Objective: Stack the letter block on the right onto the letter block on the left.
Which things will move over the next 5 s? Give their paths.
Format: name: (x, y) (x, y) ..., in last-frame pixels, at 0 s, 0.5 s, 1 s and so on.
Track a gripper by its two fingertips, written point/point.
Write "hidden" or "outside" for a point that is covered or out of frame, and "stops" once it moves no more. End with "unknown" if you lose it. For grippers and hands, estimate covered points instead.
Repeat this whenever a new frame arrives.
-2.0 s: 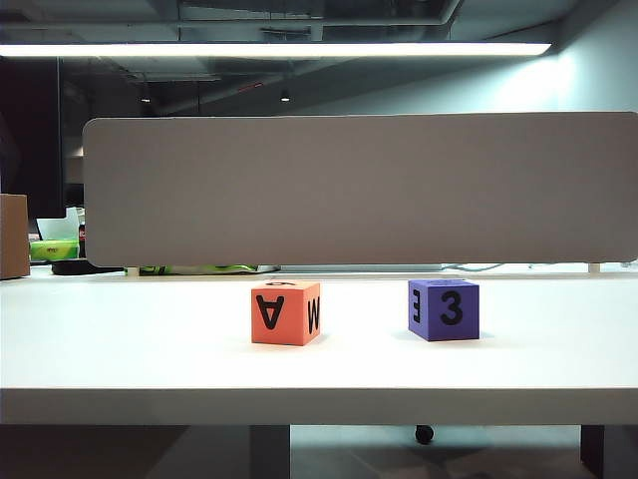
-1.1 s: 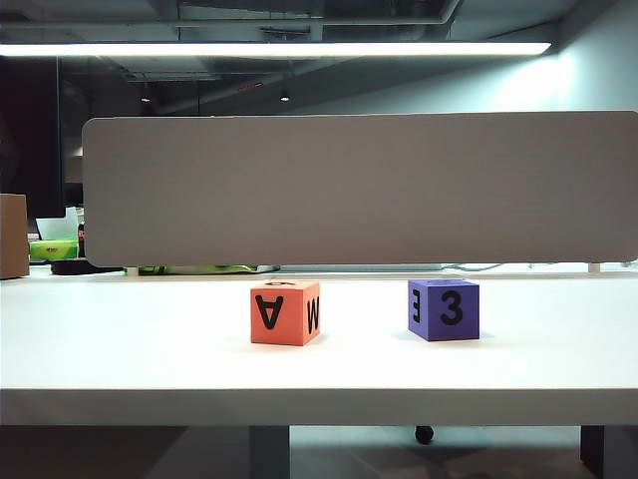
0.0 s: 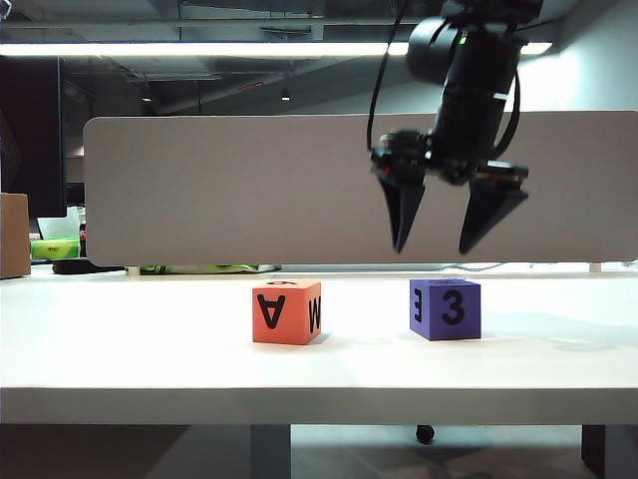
purple letter block: (444, 310) (444, 310) (409, 277) (322, 199) (311, 227) (294, 233) (291, 242) (287, 254) (283, 258) stops
robot's right gripper: (401, 249)/(465, 249) (413, 298)/(475, 294) (384, 263)/(425, 267) (279, 176)/(314, 177) (301, 230)/(331, 223) (270, 227)/(295, 215) (272, 238)/(297, 225) (264, 252)/(294, 238) (263, 252)/(301, 232) (256, 174)/(267, 171) outside

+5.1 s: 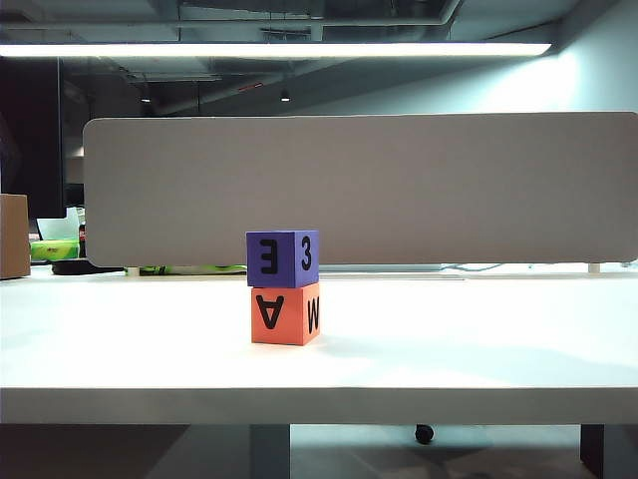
robot's right gripper: outside outside outside outside outside outside outside (298, 1)/(300, 1) (298, 1)/(300, 1) (298, 1)/(300, 1) outside

